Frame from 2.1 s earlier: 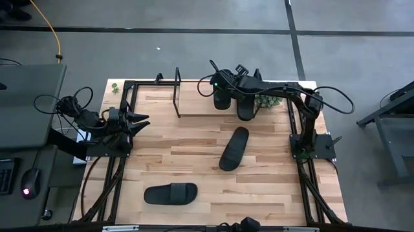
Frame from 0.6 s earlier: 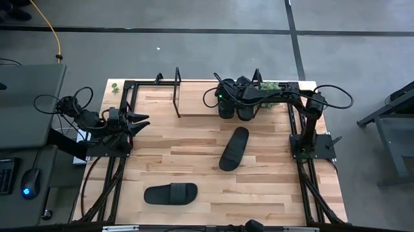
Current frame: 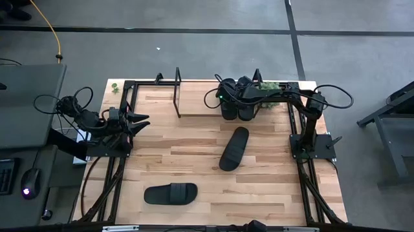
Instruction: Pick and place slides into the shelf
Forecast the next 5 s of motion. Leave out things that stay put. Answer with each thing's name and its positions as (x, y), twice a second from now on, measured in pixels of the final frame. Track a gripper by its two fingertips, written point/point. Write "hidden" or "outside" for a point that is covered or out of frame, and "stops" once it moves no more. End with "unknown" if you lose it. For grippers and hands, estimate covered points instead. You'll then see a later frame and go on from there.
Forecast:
robot's right gripper: (236, 89)/(237, 87) (234, 92)/(237, 88) (231, 94)/(235, 89) (225, 105)/(229, 99) (220, 121)/(223, 115) (219, 130)/(221, 124) (220, 135)/(222, 128) (227, 122)/(229, 115) (243, 115)/(245, 108) (242, 127)/(244, 120) (241, 151)/(242, 143)

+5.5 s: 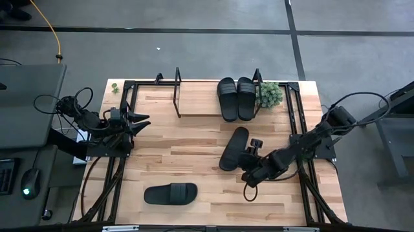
black slide sandal: (234, 149) (234, 149) (234, 149) (234, 149) (234, 148) (235, 146) (235, 147) (229, 144) (221, 139) (208, 139) (201, 142)
robot's left gripper: (150, 117)/(151, 122) (150, 117)/(151, 122) (150, 117)/(151, 122) (150, 117)/(151, 122) (150, 117)/(151, 122) (150, 117)/(151, 122) (153, 122)/(153, 127) (164, 129)/(164, 134) (172, 134)/(173, 139) (185, 144)/(185, 150) (188, 144)/(188, 154)
robot's right gripper: (239, 159)/(240, 152) (232, 163)/(233, 156) (232, 165)/(233, 158) (234, 164)/(235, 158) (235, 159)/(236, 153) (237, 154)/(237, 154) (237, 150)/(237, 150) (231, 142)/(231, 142) (226, 128)/(226, 128) (207, 134)/(207, 134) (204, 134)/(204, 134)

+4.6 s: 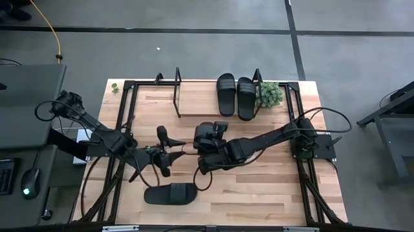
black slide sandal: (205, 140) (200, 142) (193, 142) (192, 142) (191, 141) (191, 139) (188, 133) (190, 124) (200, 112) (204, 105) (206, 100)
robot's left gripper: (186, 144)/(186, 152) (188, 144)/(188, 154) (188, 145)/(188, 155) (188, 146)/(188, 155) (191, 146)/(191, 148) (191, 146)/(191, 147) (189, 142)/(189, 143) (192, 134)/(192, 135) (203, 123)/(203, 124) (207, 115)/(207, 116) (210, 111)/(209, 112)
robot's right gripper: (207, 133)/(207, 133) (202, 134)/(202, 134) (195, 136)/(195, 136) (193, 137)/(193, 137) (193, 136)/(193, 136) (194, 135)/(194, 134) (202, 130)/(205, 123) (223, 125)/(227, 118) (227, 123)/(232, 116) (233, 120)/(238, 112) (238, 118)/(243, 110)

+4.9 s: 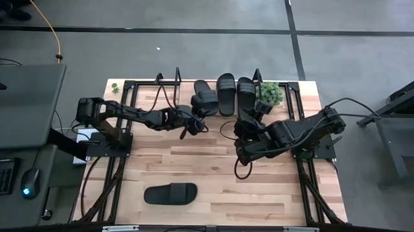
robot's left gripper: (210, 111)/(209, 112) (211, 110)/(210, 111) (212, 111)/(211, 112) (215, 114)/(214, 115) (213, 115)/(212, 116) (212, 112)/(210, 118) (211, 118)/(209, 124) (207, 120)/(206, 127) (198, 124)/(198, 131) (189, 126)/(189, 135) (180, 138)/(179, 144)
robot's right gripper: (238, 118)/(243, 110) (238, 119)/(242, 110) (238, 122)/(242, 113) (237, 121)/(242, 113) (237, 121)/(242, 113) (237, 122)/(242, 113) (238, 123)/(242, 114) (238, 123)/(243, 115) (239, 121)/(243, 113) (252, 107)/(258, 98) (263, 113)/(265, 102)

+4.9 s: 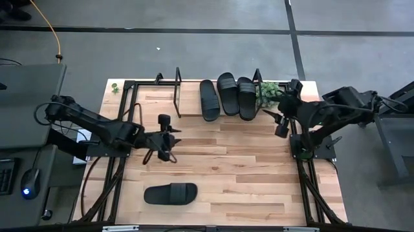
robot's left gripper: (181, 133)/(181, 139) (174, 154)/(172, 160) (171, 166)/(169, 171) (174, 170)/(171, 178) (170, 171)/(167, 180) (165, 178)/(162, 186) (167, 180)/(165, 188) (167, 186)/(164, 193) (173, 185)/(169, 192) (177, 187)/(173, 195) (180, 188)/(177, 193)

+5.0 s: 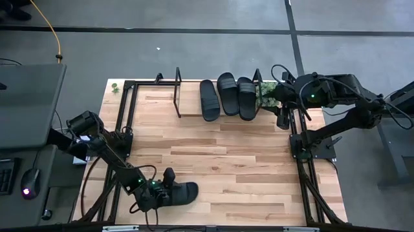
black slide sandal: (172, 194) (174, 189) (177, 184) (179, 173) (182, 155) (184, 137) (187, 124) (191, 118) (191, 120) (193, 123) (196, 126)
robot's left gripper: (180, 188)/(177, 193) (183, 188)/(182, 188) (184, 181)/(184, 181) (183, 168)/(183, 168) (180, 137)/(180, 138) (180, 119)/(180, 120) (188, 106)/(188, 106) (192, 101)/(192, 101) (193, 104)/(193, 104) (195, 106)/(195, 106) (199, 110)/(199, 111)
robot's right gripper: (260, 107)/(261, 98) (260, 107)/(261, 97) (260, 106)/(261, 96) (252, 107)/(253, 97) (241, 111)/(241, 101) (233, 120)/(233, 111) (222, 133)/(222, 125) (212, 142)/(211, 135) (206, 144)/(205, 137) (204, 147)/(201, 141) (199, 150)/(195, 142)

